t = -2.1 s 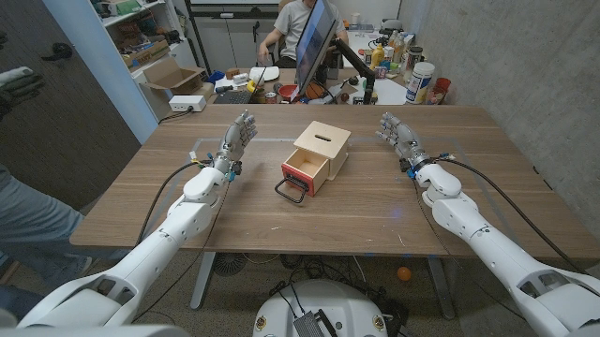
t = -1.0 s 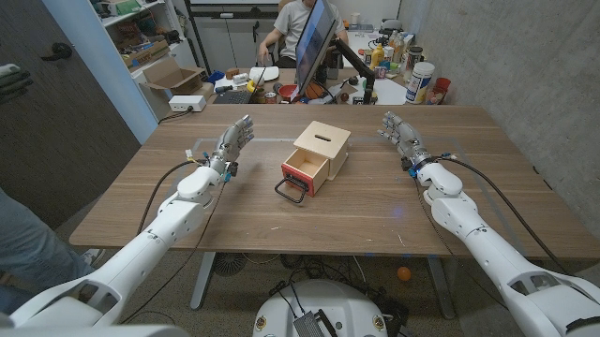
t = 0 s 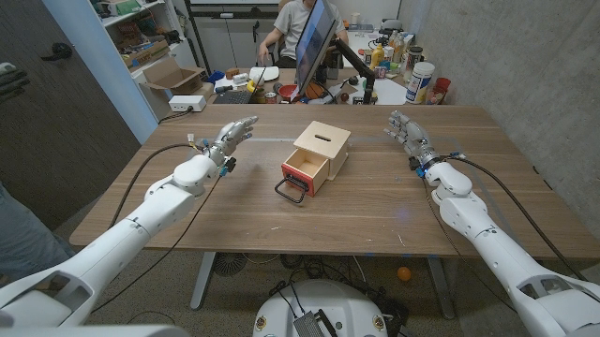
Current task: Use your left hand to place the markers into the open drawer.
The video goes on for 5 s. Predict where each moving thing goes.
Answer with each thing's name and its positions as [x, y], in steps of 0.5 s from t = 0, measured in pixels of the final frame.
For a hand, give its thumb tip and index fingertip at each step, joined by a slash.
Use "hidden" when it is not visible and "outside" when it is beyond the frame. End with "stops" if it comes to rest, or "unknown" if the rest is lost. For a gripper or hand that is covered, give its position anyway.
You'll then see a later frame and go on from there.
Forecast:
left robot hand: [252, 135]/[257, 118] [256, 130]/[258, 117] [260, 126]/[259, 117] [262, 124]/[258, 117] [257, 130]/[252, 123] [245, 136]/[238, 126] [235, 140]/[229, 129] [228, 142]/[223, 130] [221, 149]/[216, 137] [216, 152]/[209, 141] [211, 152]/[203, 140]

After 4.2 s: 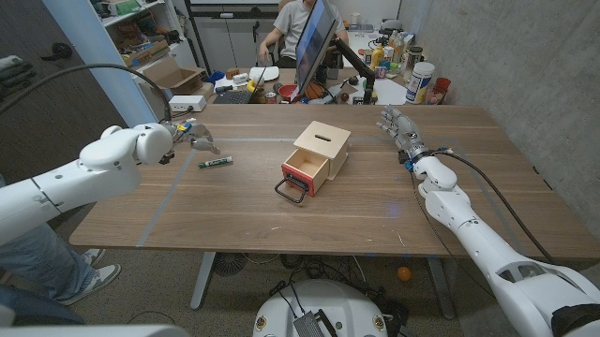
left robot hand: [218, 153]/[212, 141] [214, 152]/[207, 140] [209, 151]/[201, 139] [206, 151]/[197, 139] [209, 154]/[199, 142] [212, 156]/[202, 145] [215, 158]/[204, 147] [219, 159]/[209, 148] [224, 160]/[213, 150] stops

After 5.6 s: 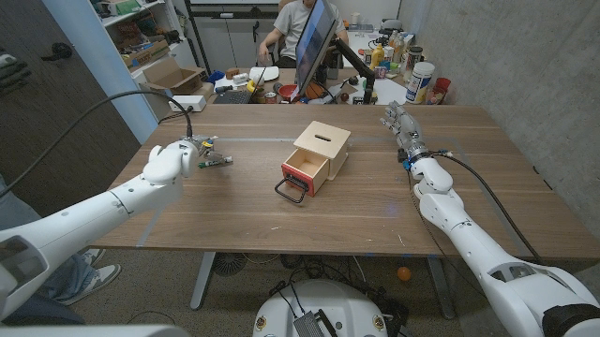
green and white marker: [216, 162] [216, 162] [216, 162] [216, 163] [216, 163] [214, 162] [213, 161] [212, 160] [213, 156] [217, 152] [226, 147]
left robot hand: [227, 161]/[215, 150] [225, 166]/[215, 152] [223, 171]/[216, 153] [222, 171]/[214, 154] [217, 170]/[212, 155] [212, 169]/[209, 156] [209, 168]/[208, 156] [211, 167]/[210, 154] [212, 164]/[211, 151] [216, 159]/[215, 147] [224, 154]/[222, 142]
right robot hand: [381, 120]/[388, 104] [381, 121]/[389, 105] [380, 124]/[388, 108] [378, 127]/[386, 111] stops

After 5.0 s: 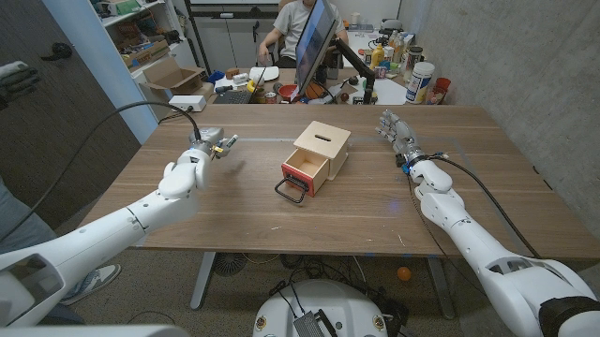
green and white marker: [226, 147] [235, 142] [245, 139] [249, 135] [256, 129] [263, 128] [270, 132] [274, 138] [278, 144] [281, 150] [280, 150]
left robot hand: [224, 154]/[222, 142] [233, 147]/[230, 137] [243, 142]/[239, 132] [247, 137]/[244, 127] [254, 132]/[251, 123] [261, 132]/[259, 123] [267, 136]/[265, 126] [271, 141]/[270, 131] [274, 147]/[274, 137] [277, 153]/[277, 142] [275, 154]/[277, 143]

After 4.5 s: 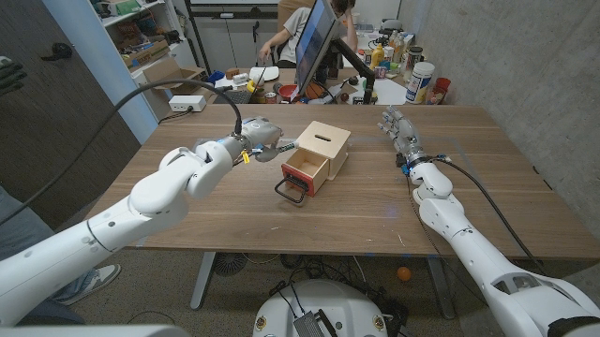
green and white marker: [281, 150] [280, 150] [279, 150] [280, 151] [283, 152] [287, 152] [289, 154] [291, 155] stops
left robot hand: [277, 153]/[277, 142] [275, 154]/[277, 143] [274, 155]/[277, 144] [274, 156]/[278, 145] [278, 157]/[281, 146] [281, 157]/[284, 147] [283, 159]/[287, 148] [285, 160]/[289, 150] [286, 162]/[292, 151] stops

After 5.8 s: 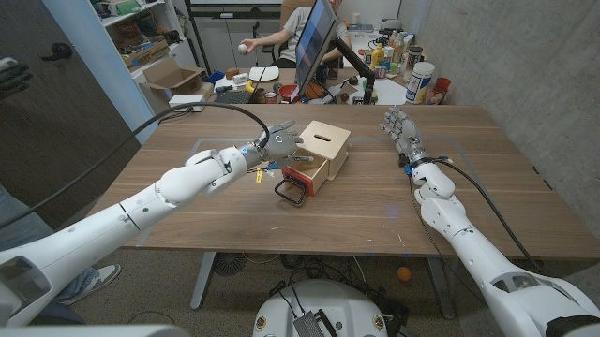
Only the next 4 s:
left robot hand: [292, 162]/[297, 150] [294, 163]/[301, 144] [294, 159]/[302, 136] [296, 152]/[298, 133] [298, 146]/[294, 131] [295, 137]/[291, 125] [291, 127]/[287, 117] [284, 119]/[280, 105] [278, 112]/[275, 95]
right robot hand: [380, 124]/[386, 110] [380, 124]/[386, 109] [378, 123]/[385, 108] [377, 123]/[384, 108] [376, 123]/[383, 108] [376, 122]/[383, 106] [377, 119]/[385, 103] [383, 114]/[391, 98] [388, 110]/[396, 94]

